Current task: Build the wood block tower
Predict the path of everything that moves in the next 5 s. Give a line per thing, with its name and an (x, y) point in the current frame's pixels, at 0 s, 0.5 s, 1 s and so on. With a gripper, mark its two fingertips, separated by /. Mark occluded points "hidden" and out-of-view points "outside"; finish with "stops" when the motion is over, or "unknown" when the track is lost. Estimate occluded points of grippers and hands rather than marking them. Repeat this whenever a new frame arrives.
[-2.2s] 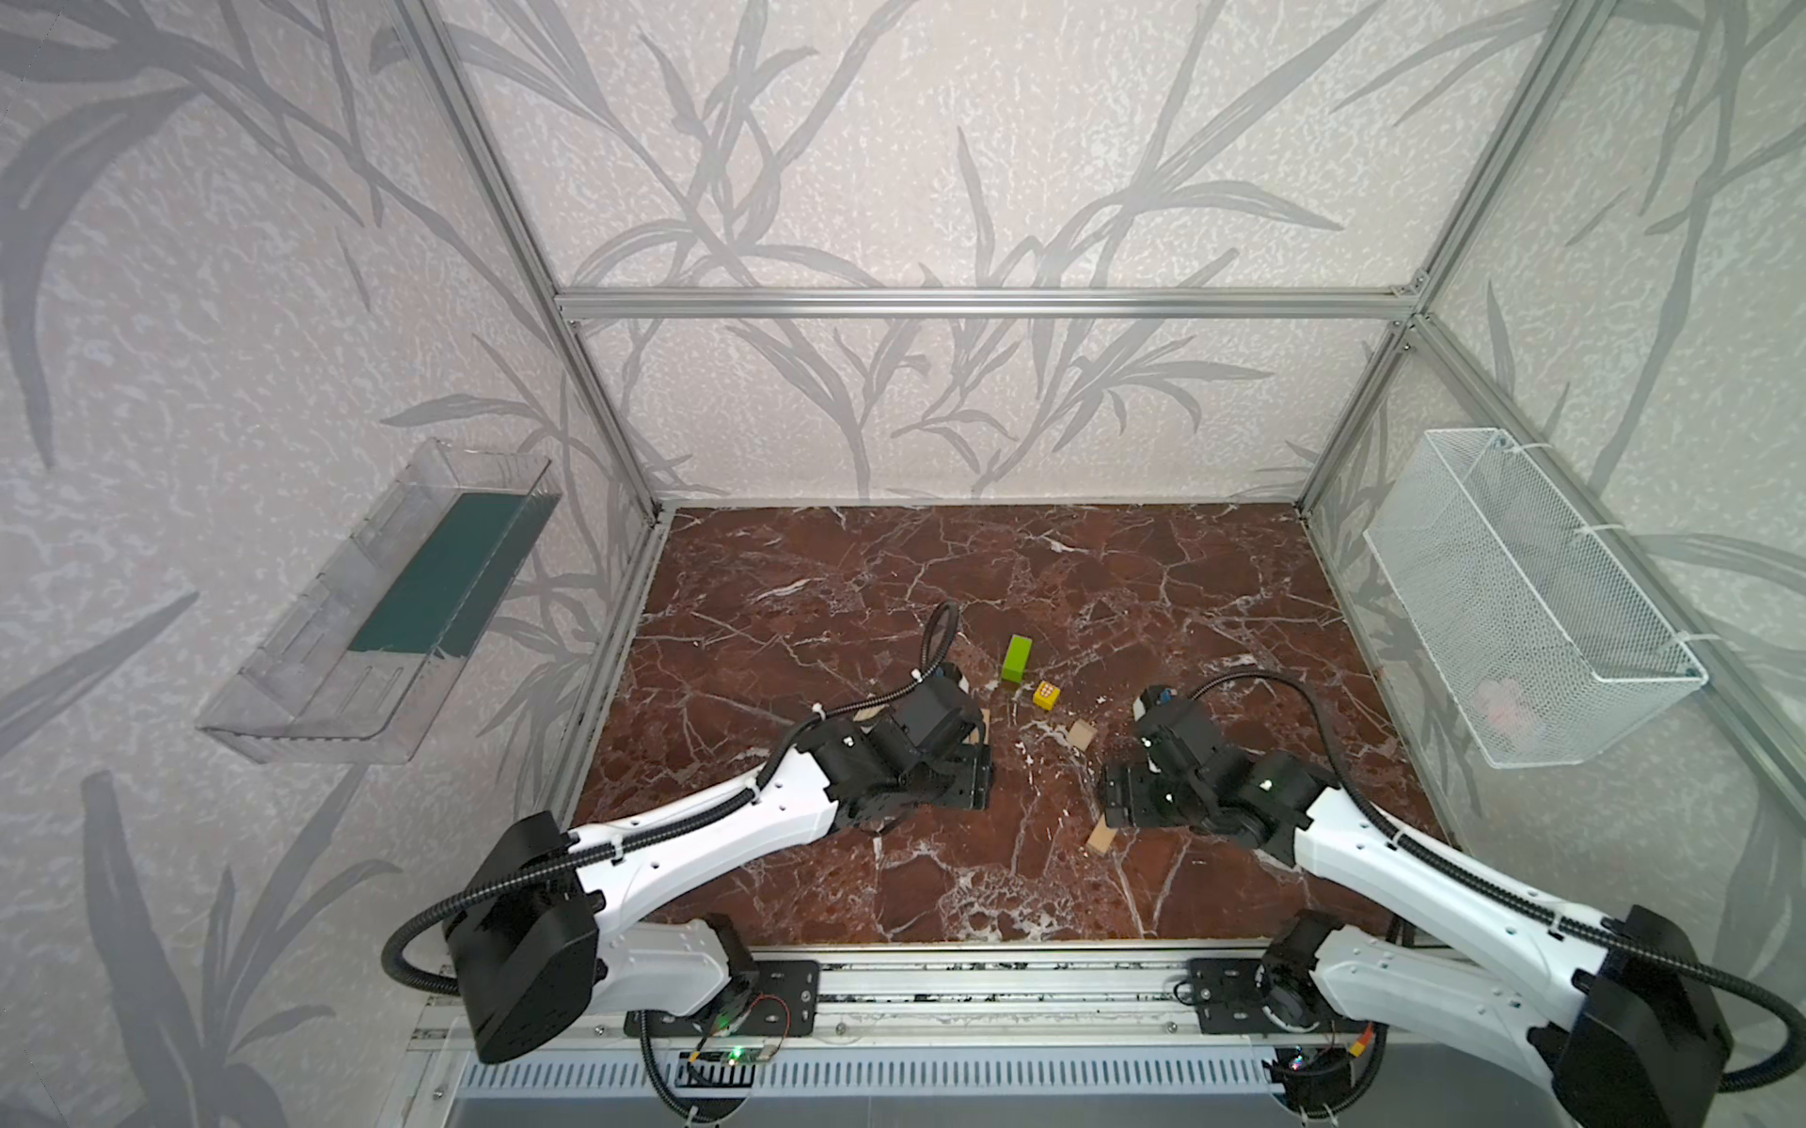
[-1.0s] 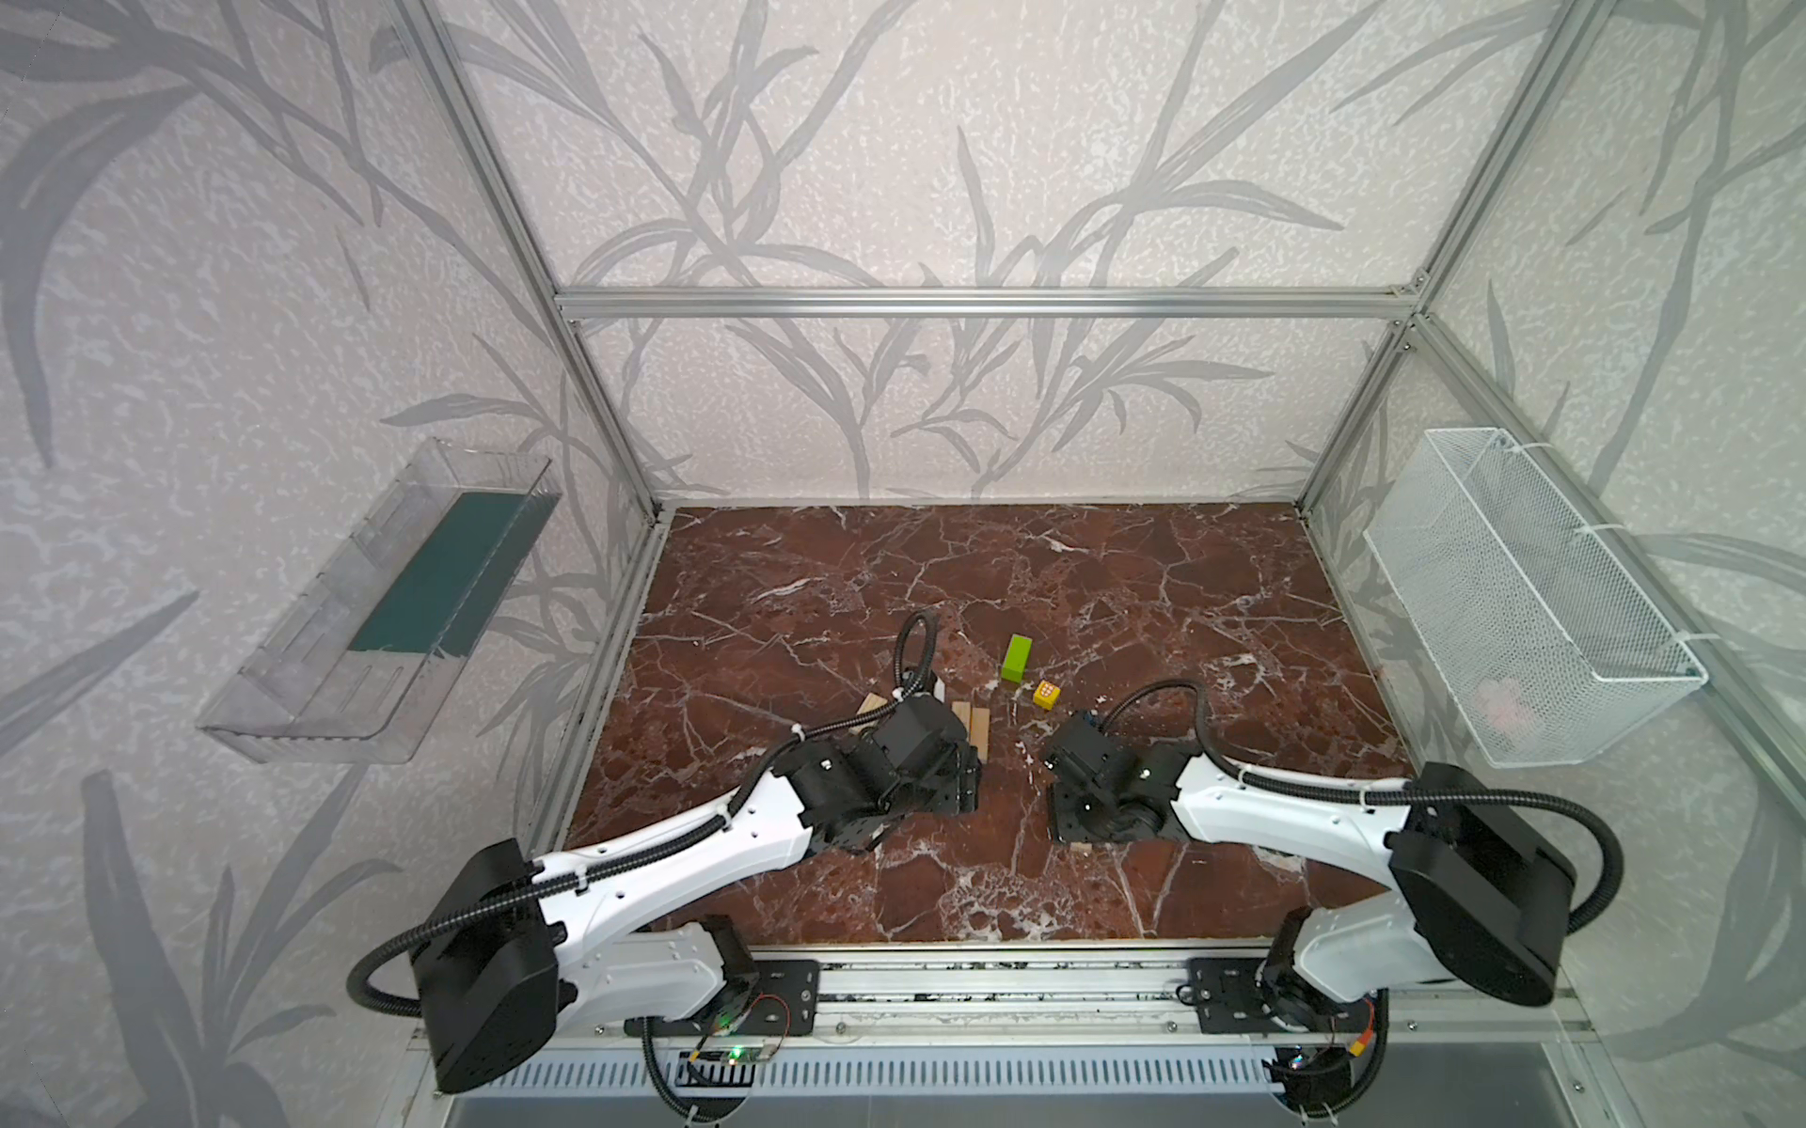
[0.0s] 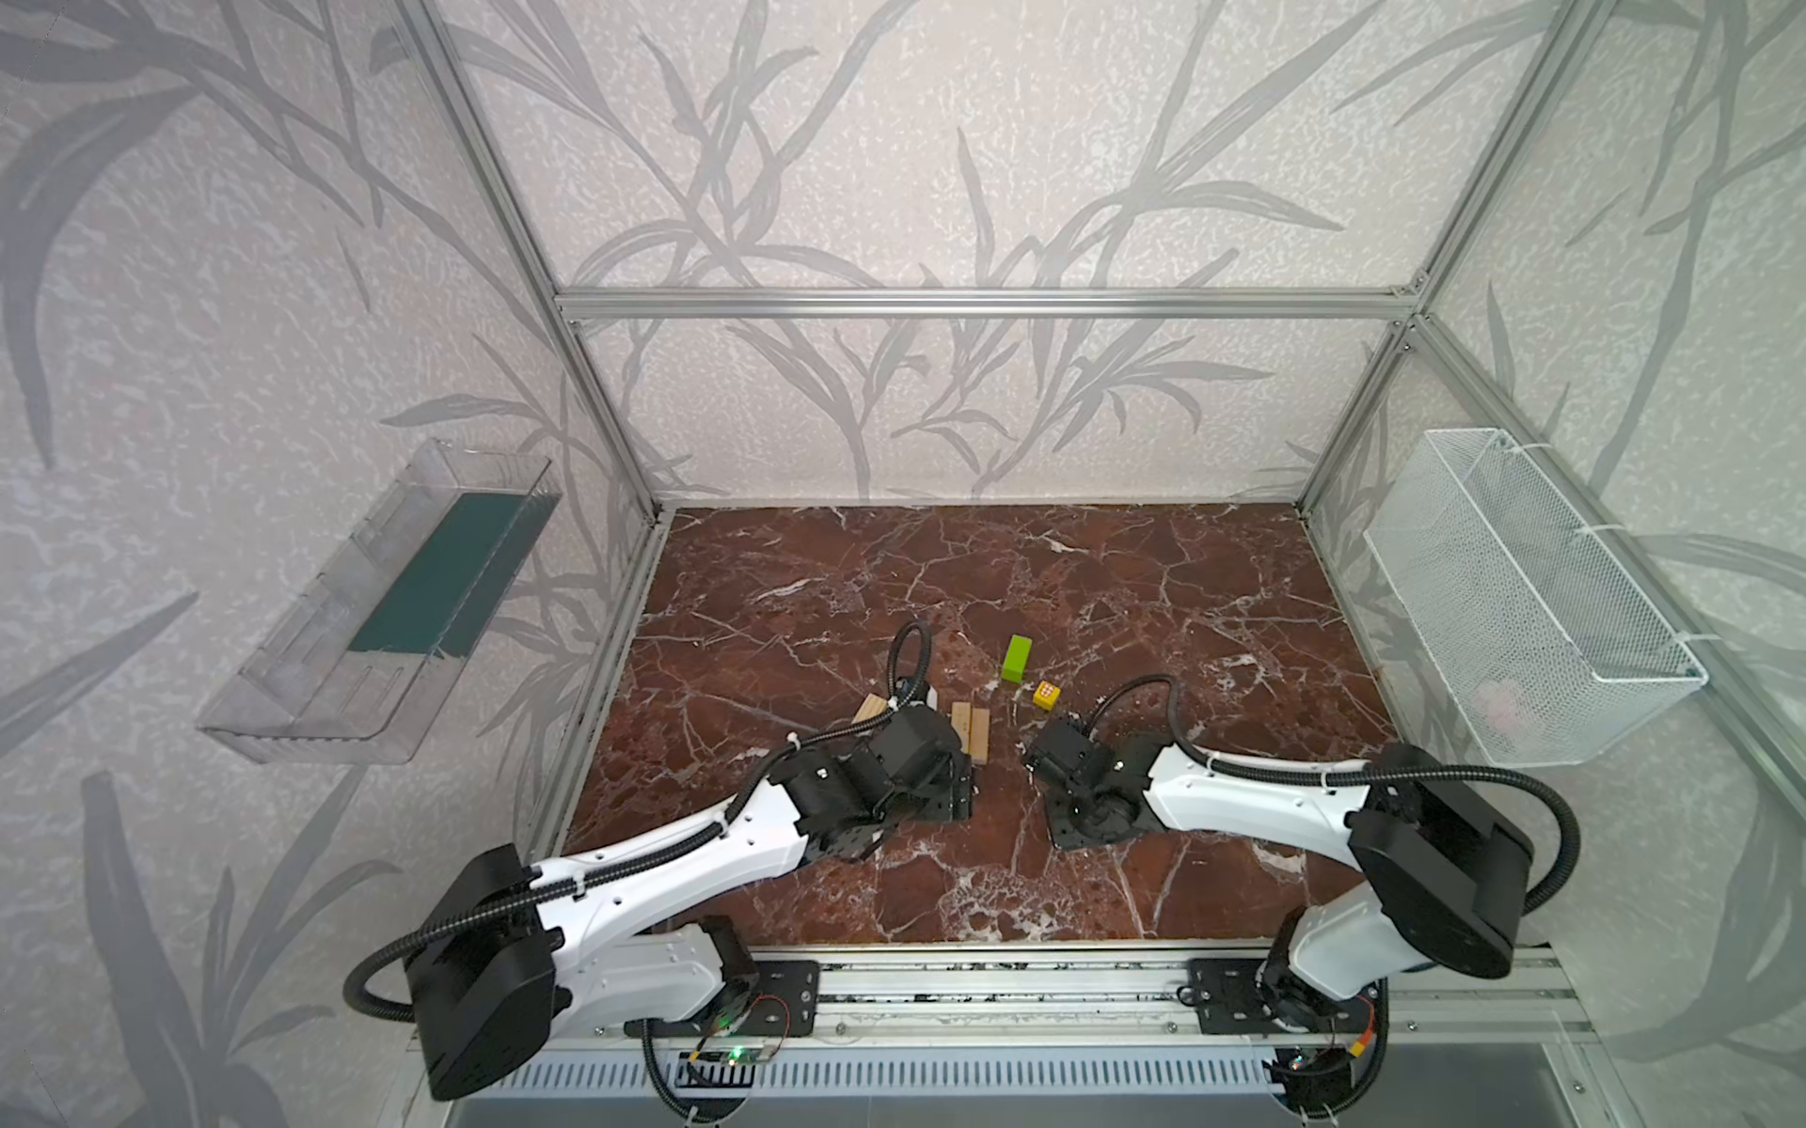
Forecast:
robot's left gripper: (913, 775)/(972, 777) (906, 765)/(967, 765) (880, 750)/(939, 741) (864, 742)/(922, 729) (853, 743)/(910, 727) (851, 743)/(908, 726) (852, 744)/(909, 727) (852, 744)/(909, 727) (853, 743)/(910, 726) (865, 745)/(911, 731) (891, 757)/(917, 748)
robot's right gripper: (1061, 828)/(1086, 825) (1058, 820)/(1078, 816) (1008, 764)/(1028, 763) (980, 745)/(1000, 745) (976, 739)/(995, 740) (975, 733)/(994, 734) (973, 732)/(992, 734) (970, 729)/(993, 732) (970, 725)/(992, 729) (1005, 744)/(1018, 746) (1003, 761)/(1009, 762)

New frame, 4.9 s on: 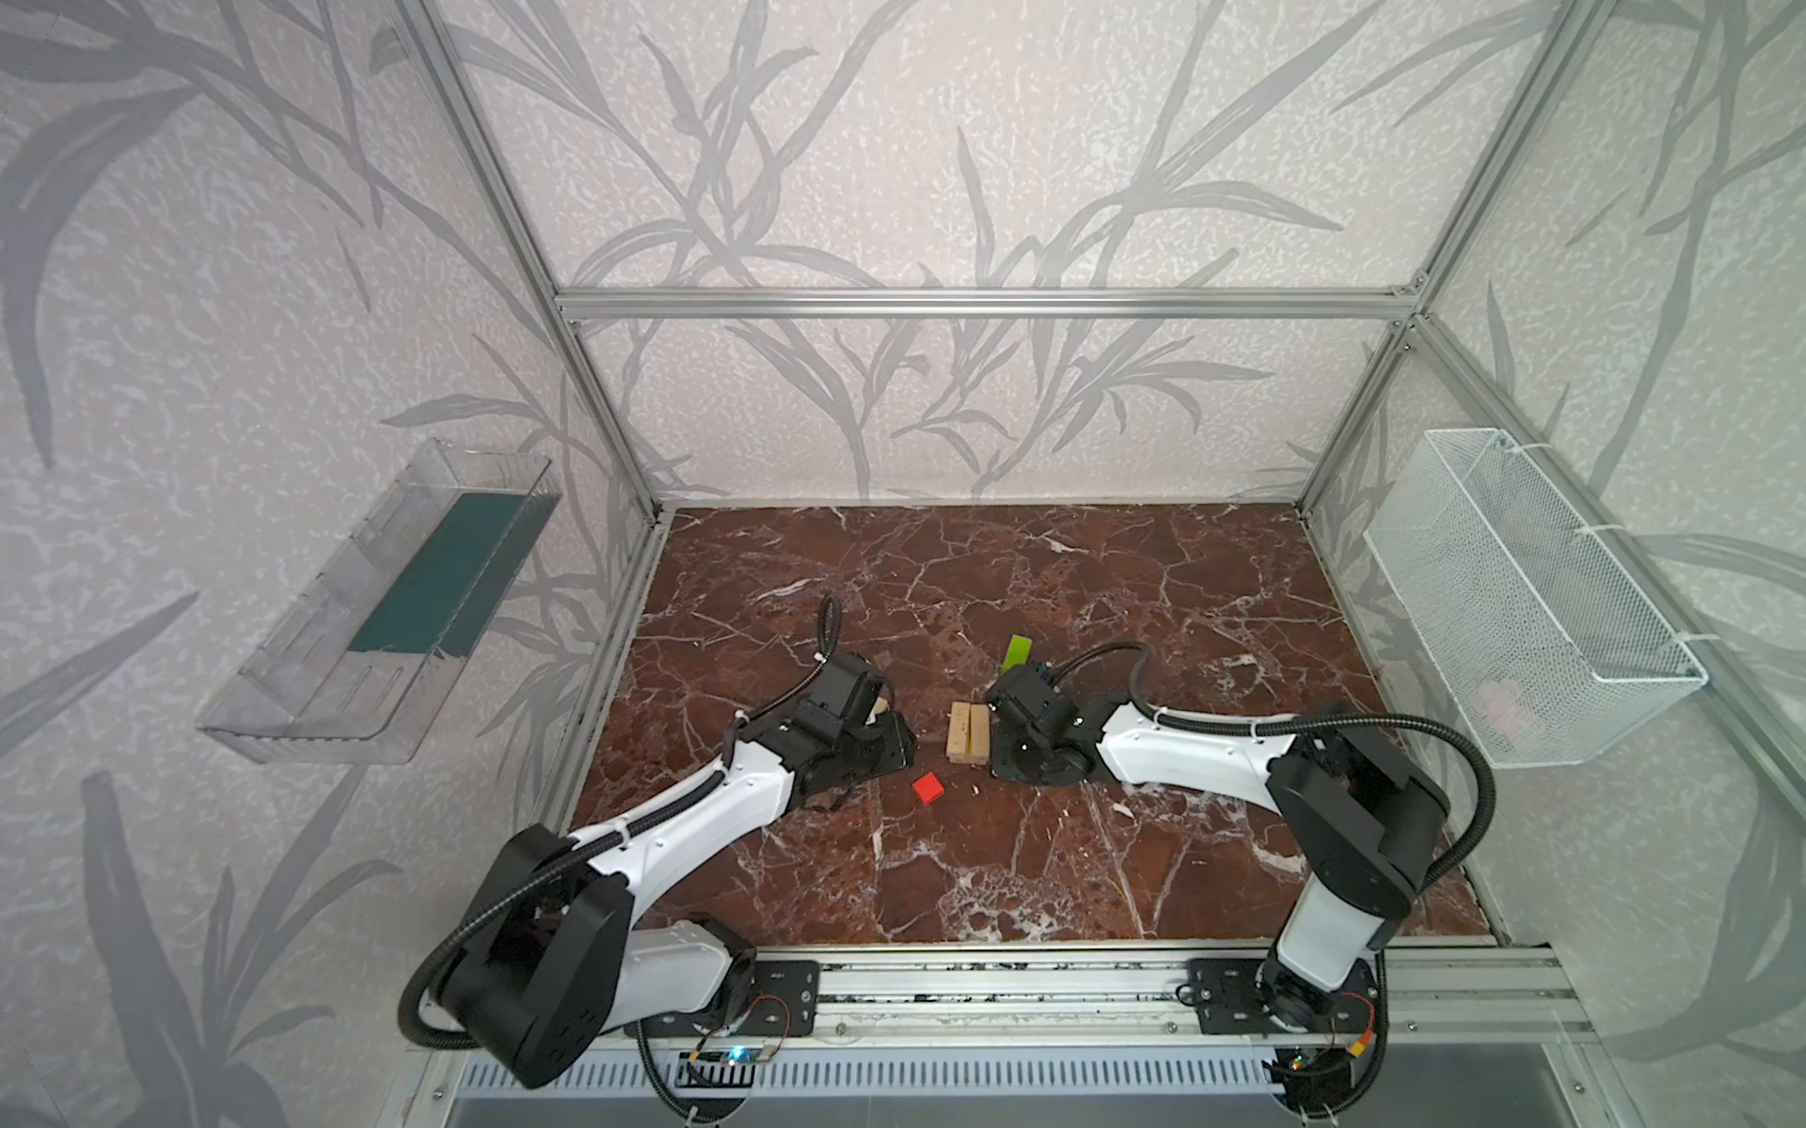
robot's left gripper: (886, 752)/(916, 743) (913, 746)/(930, 740) (934, 742)/(943, 739) (942, 738)/(951, 735) (929, 735)/(938, 733) (881, 699)/(906, 697) (851, 695)/(886, 693) (849, 708)/(886, 706) (852, 718)/(888, 716) stops
robot's right gripper: (1004, 759)/(1011, 760) (993, 754)/(997, 754) (990, 753)/(994, 754) (988, 751)/(992, 751) (997, 742)/(1005, 743) (1019, 749)/(1048, 741) (990, 781)/(1025, 747) (993, 771)/(1035, 728) stops

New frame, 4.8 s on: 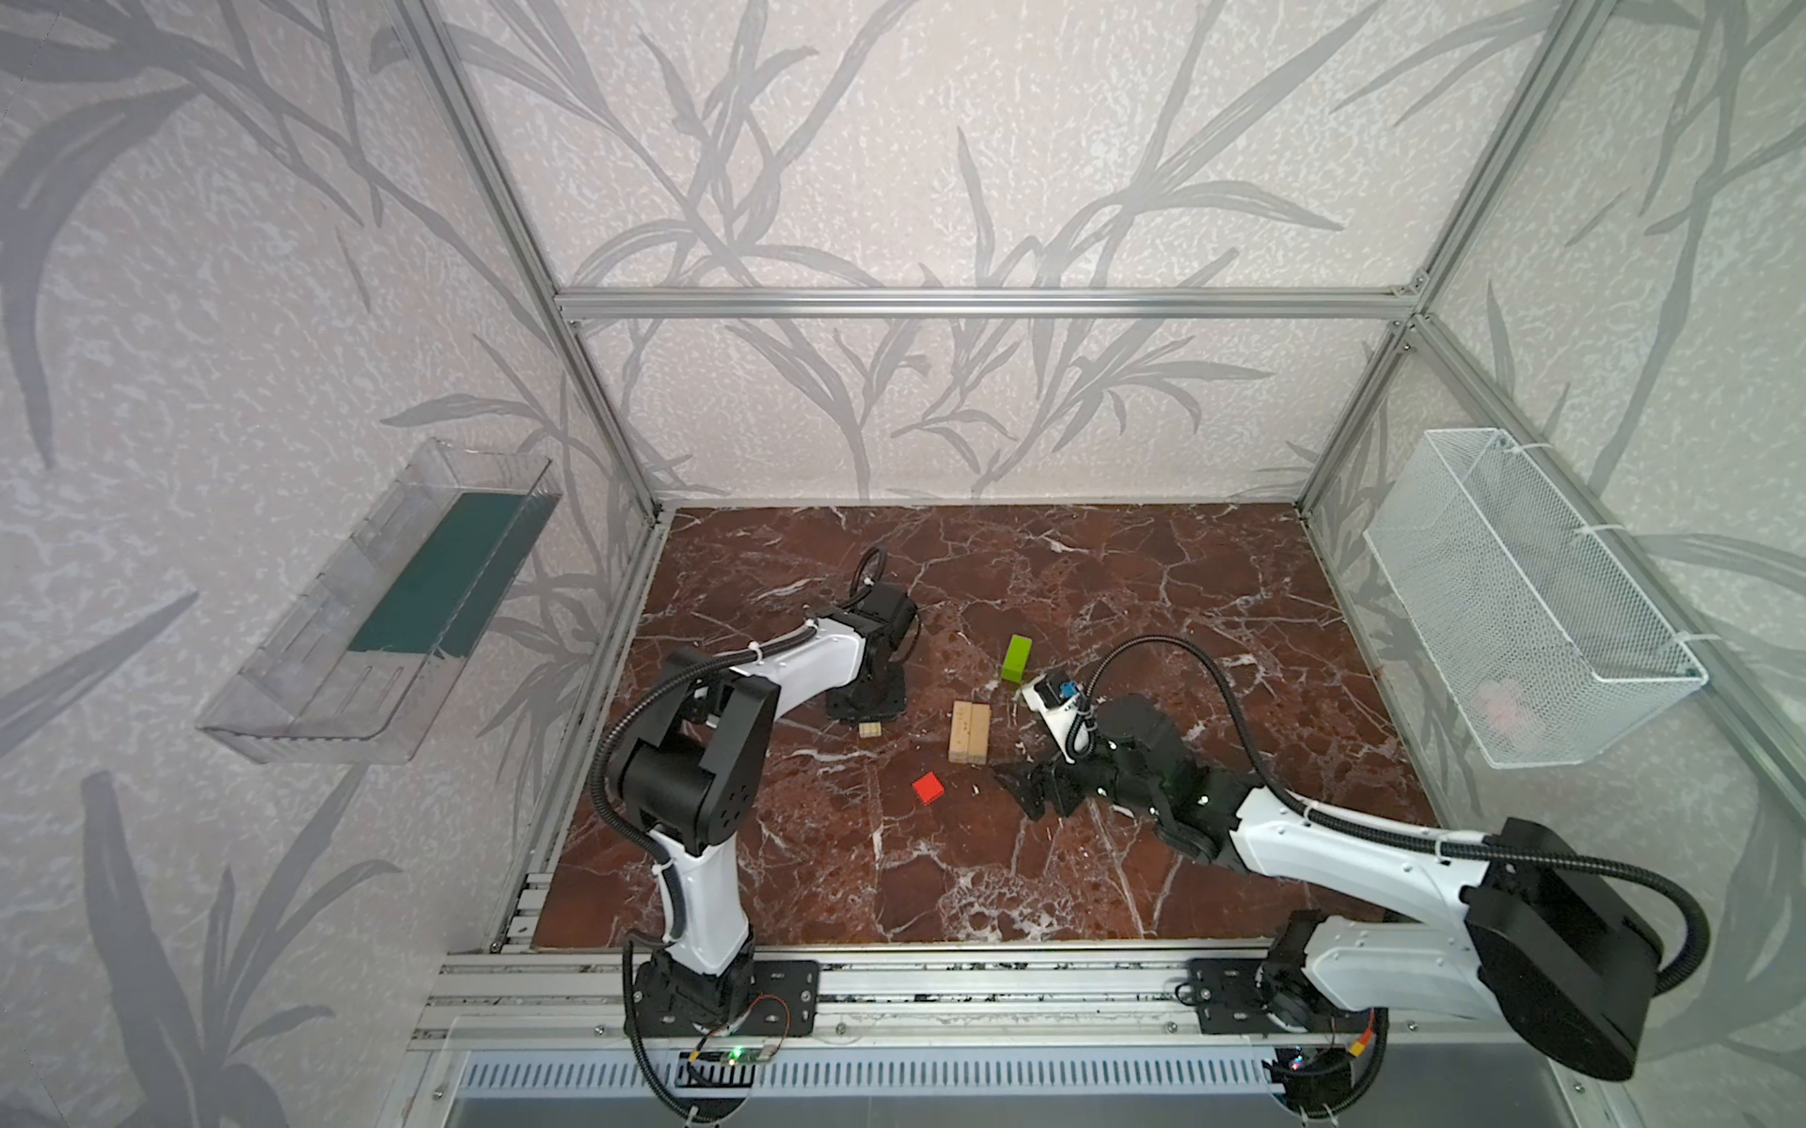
plain wooden plank: (869, 711) (875, 716) (895, 713) hidden (968, 728) stops
robot's left gripper: (863, 718)/(883, 716) (871, 722)/(887, 721) (916, 707)/(932, 706) (972, 711)/(989, 712) (971, 722)/(987, 722) (971, 720)/(987, 720) (968, 722)/(984, 723) (968, 723)/(983, 724) (962, 724)/(985, 726) (959, 705)/(993, 708) (876, 681)/(944, 691)
robot's right gripper: (992, 770)/(1037, 727) (1007, 746)/(1055, 714) (1015, 737)/(1065, 709) (1025, 729)/(1075, 705) (1028, 730)/(1079, 707) (1029, 732)/(1080, 709) (1030, 729)/(1081, 706) (1030, 729)/(1081, 706) (1032, 728)/(1083, 705) (1040, 728)/(1093, 708) (1043, 672)/(1110, 668)

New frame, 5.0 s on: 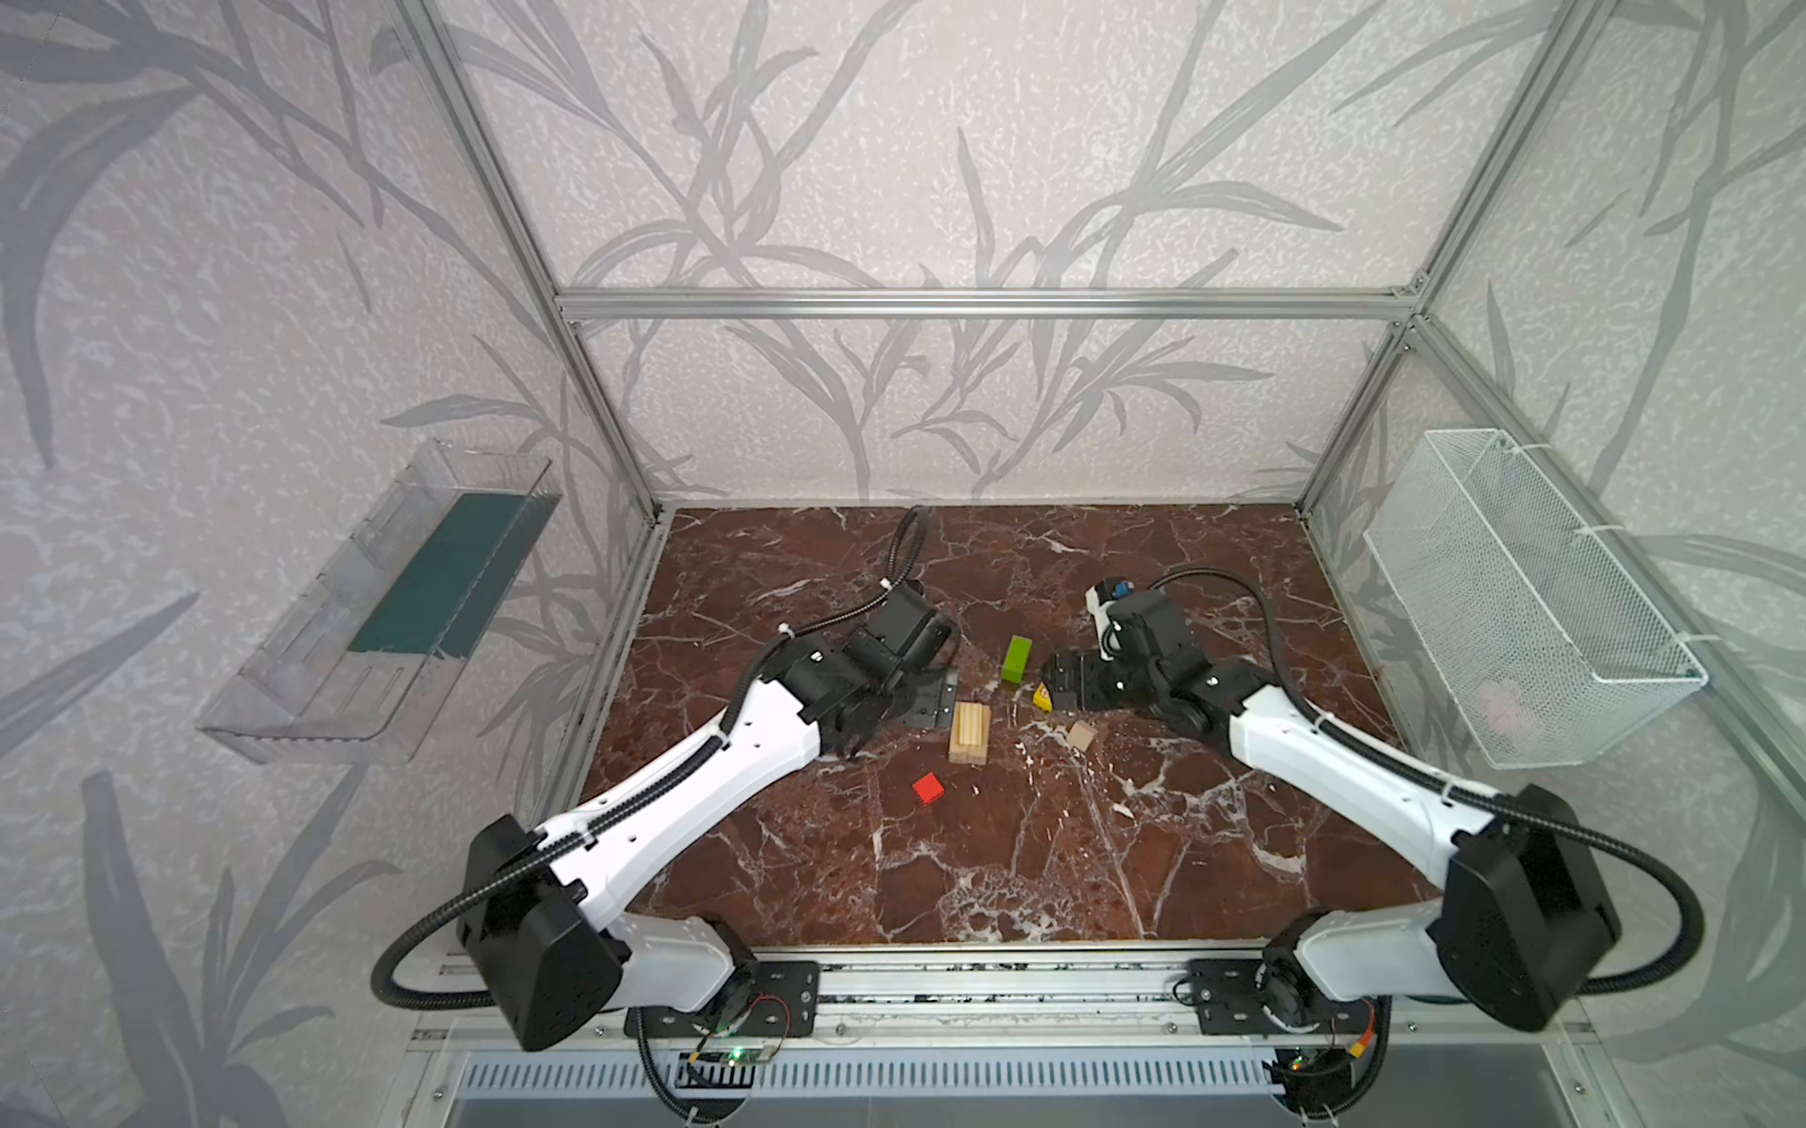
green rectangular block: (1016, 657) hidden (1016, 657) (1016, 657) (1016, 657) (1016, 657) (1016, 657) (999, 675) (982, 693) (968, 709) (968, 717)
robot's left gripper: (877, 681)/(944, 691) (856, 682)/(933, 700) (854, 686)/(928, 702) (851, 680)/(924, 694) (845, 678)/(918, 688) (841, 677)/(914, 685) (840, 677)/(913, 684) (837, 676)/(909, 679) (818, 669)/(890, 666) (800, 666)/(870, 654) (797, 666)/(866, 652)
robot's right gripper: (1043, 672)/(1110, 668) (1003, 658)/(1071, 661) (985, 644)/(1051, 651) (989, 662)/(1038, 667) (998, 661)/(1033, 666) (997, 657)/(1023, 660) (999, 658)/(1020, 658) (999, 643)/(1022, 642) (979, 680)/(1003, 678) (958, 706)/(983, 705) (957, 717)/(982, 716)

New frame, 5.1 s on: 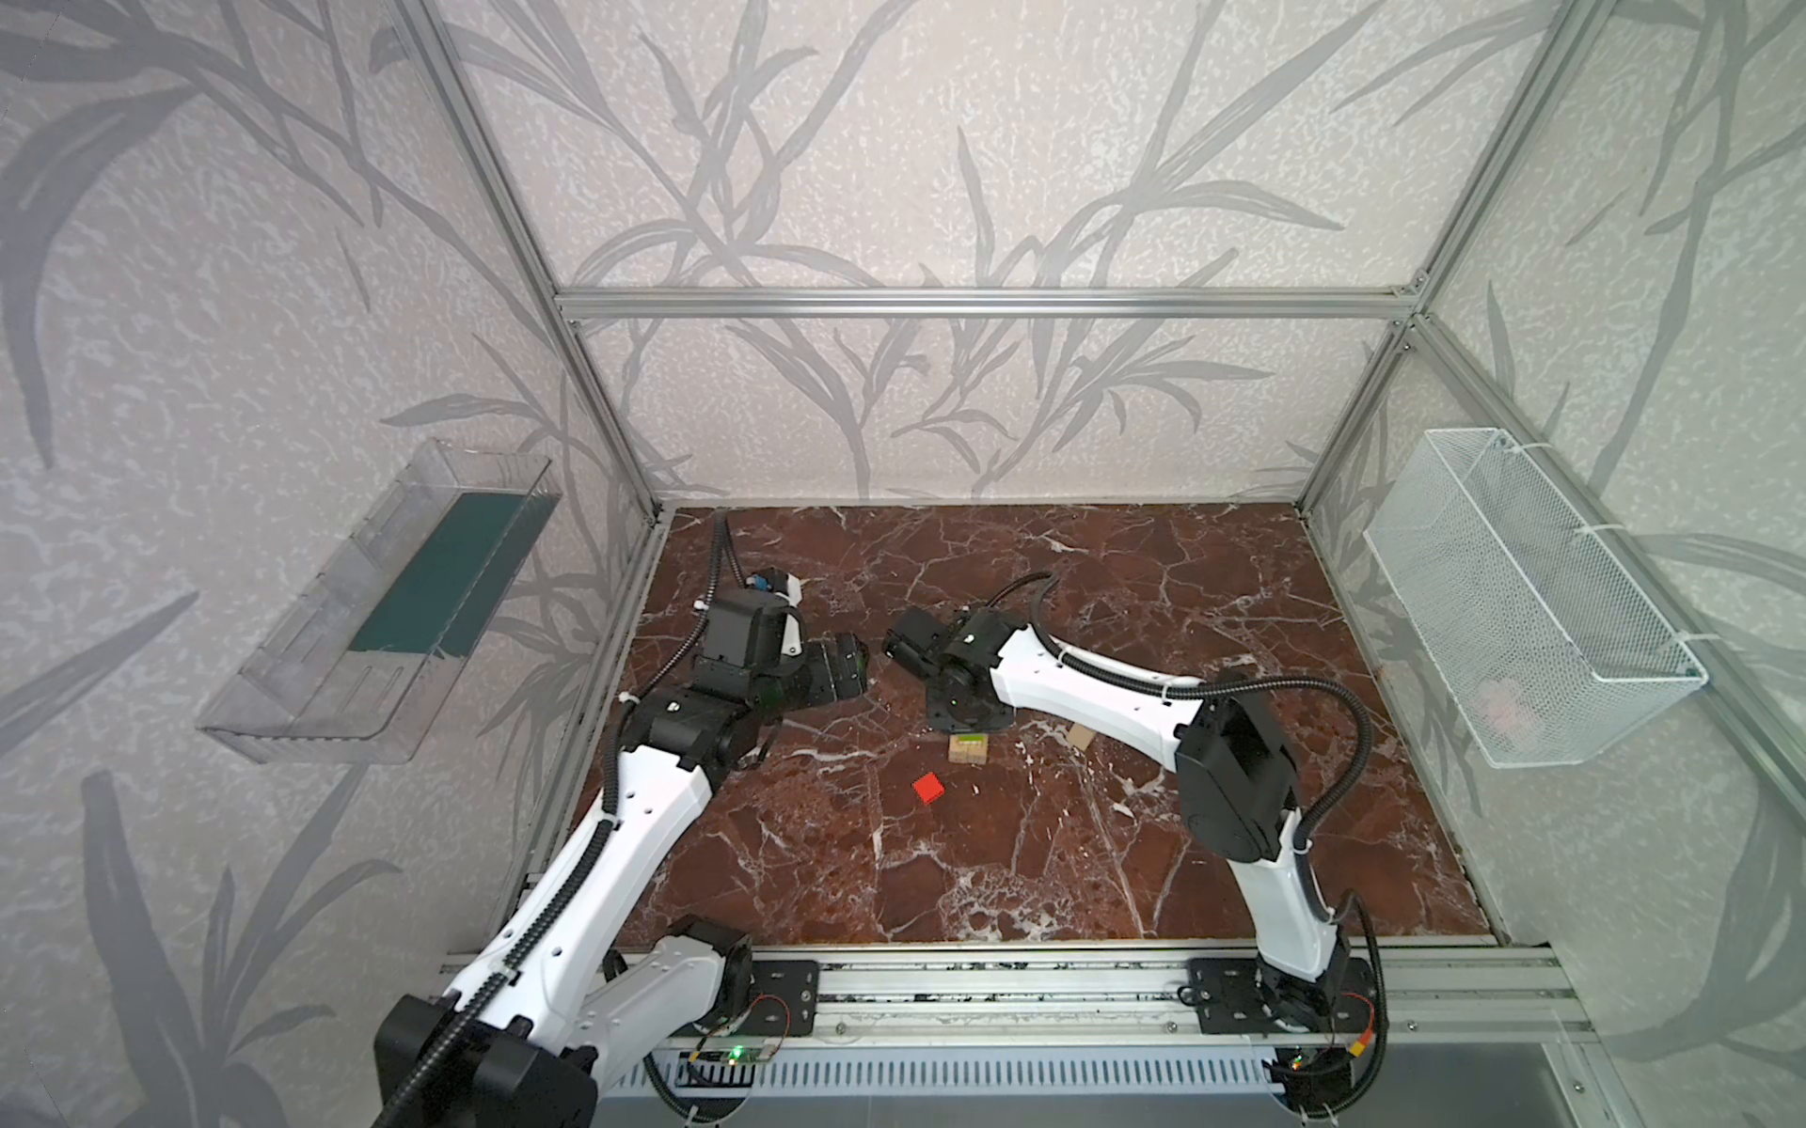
robot's left gripper: (797, 666)/(866, 652) (797, 666)/(866, 651) (797, 667)/(866, 652) (796, 667)/(866, 652) (796, 668)/(866, 654) (796, 668)/(865, 654) (796, 668)/(865, 654) (798, 669)/(867, 655) (823, 676)/(889, 665) (863, 692)/(930, 693) (859, 690)/(928, 694)
robot's right gripper: (956, 716)/(980, 715) (958, 714)/(982, 714) (957, 717)/(981, 717) (952, 717)/(985, 718) (954, 714)/(986, 716) (956, 715)/(980, 718) (953, 713)/(985, 717) (945, 694)/(993, 700) (1009, 696)/(1068, 697) (1037, 697)/(1088, 691) (1019, 689)/(1061, 675)

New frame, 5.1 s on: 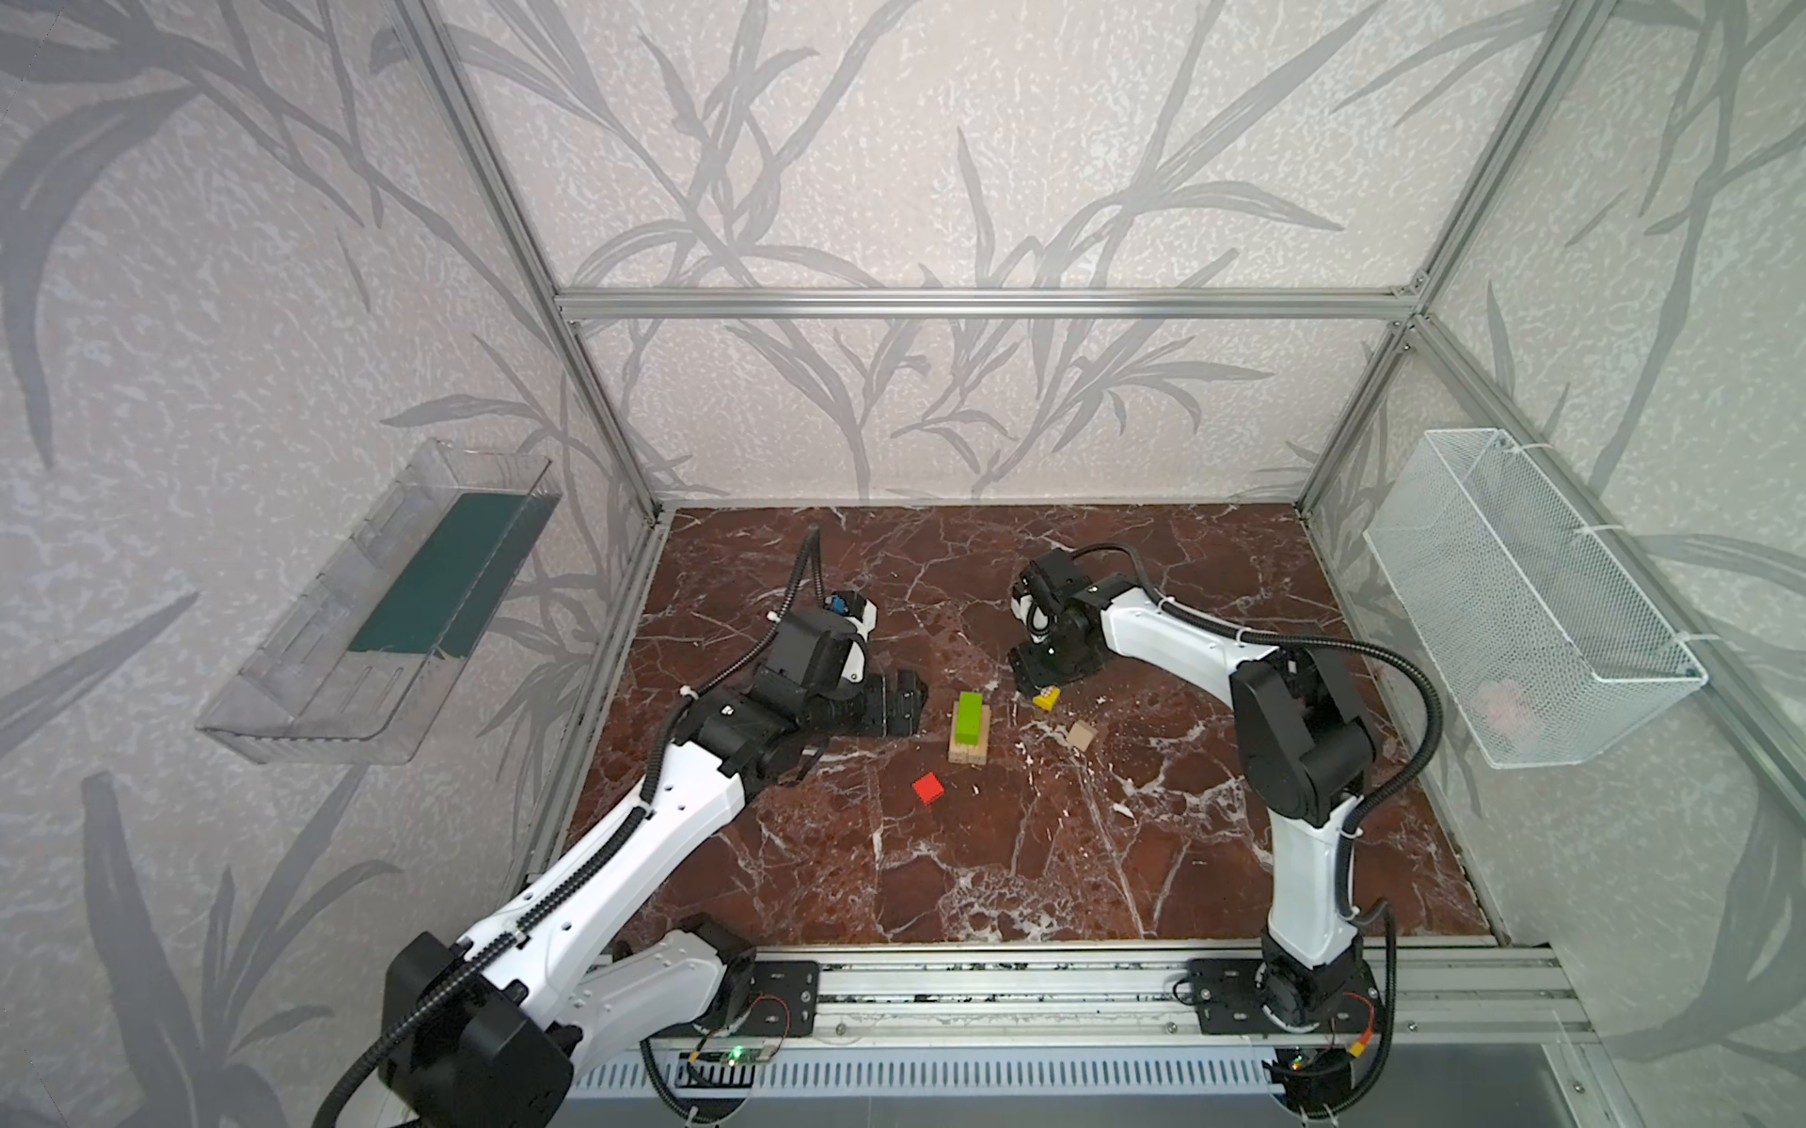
robot's left gripper: (859, 690)/(927, 693) (855, 688)/(924, 691) (852, 686)/(922, 688) (855, 687)/(924, 690) (873, 693)/(939, 698) (871, 688)/(937, 694) (844, 675)/(910, 674) (828, 665)/(894, 660) stops
robot's right gripper: (1016, 686)/(1058, 671) (1017, 704)/(1050, 691) (1025, 711)/(1051, 698) (1033, 708)/(1051, 699) (1032, 694)/(1050, 683) (999, 698)/(1012, 680) (971, 708)/(978, 687) (968, 718)/(972, 697) stops

